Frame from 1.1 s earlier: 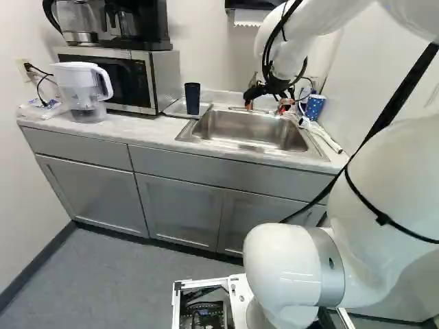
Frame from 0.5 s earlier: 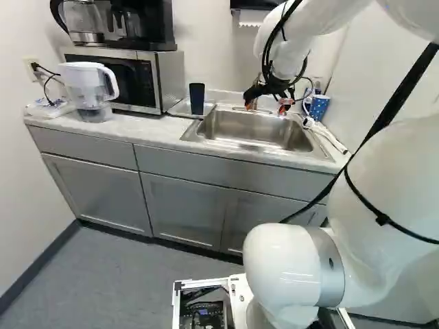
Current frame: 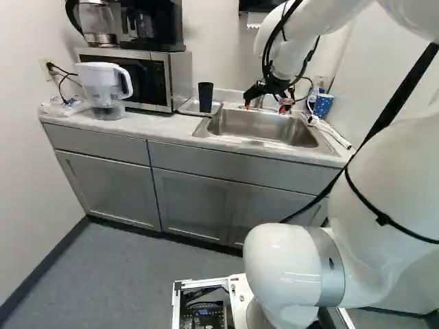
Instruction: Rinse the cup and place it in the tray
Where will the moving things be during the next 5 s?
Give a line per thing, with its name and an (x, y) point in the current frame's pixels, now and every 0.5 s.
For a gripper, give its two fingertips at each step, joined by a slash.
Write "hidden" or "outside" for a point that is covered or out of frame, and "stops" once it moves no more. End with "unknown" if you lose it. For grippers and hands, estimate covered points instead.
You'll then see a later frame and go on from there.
black gripper with orange fingertips: (248, 109)/(280, 114) (248, 109)/(280, 114) (248, 109)/(280, 114) (248, 109)/(280, 114) (248, 109)/(280, 114) (248, 109)/(280, 114) (248, 109)/(280, 114) (248, 109)/(280, 114) (246, 112)/(277, 116) (242, 117)/(273, 123) (238, 123)/(267, 134)

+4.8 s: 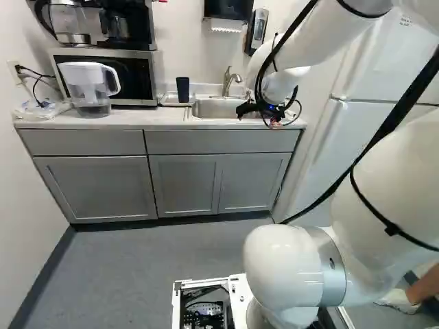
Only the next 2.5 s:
black gripper with orange fingertips: (240, 121)/(270, 128) (235, 127)/(264, 143) (229, 136)/(259, 158) (225, 143)/(256, 171) (223, 149)/(254, 182) (222, 152)/(253, 187)

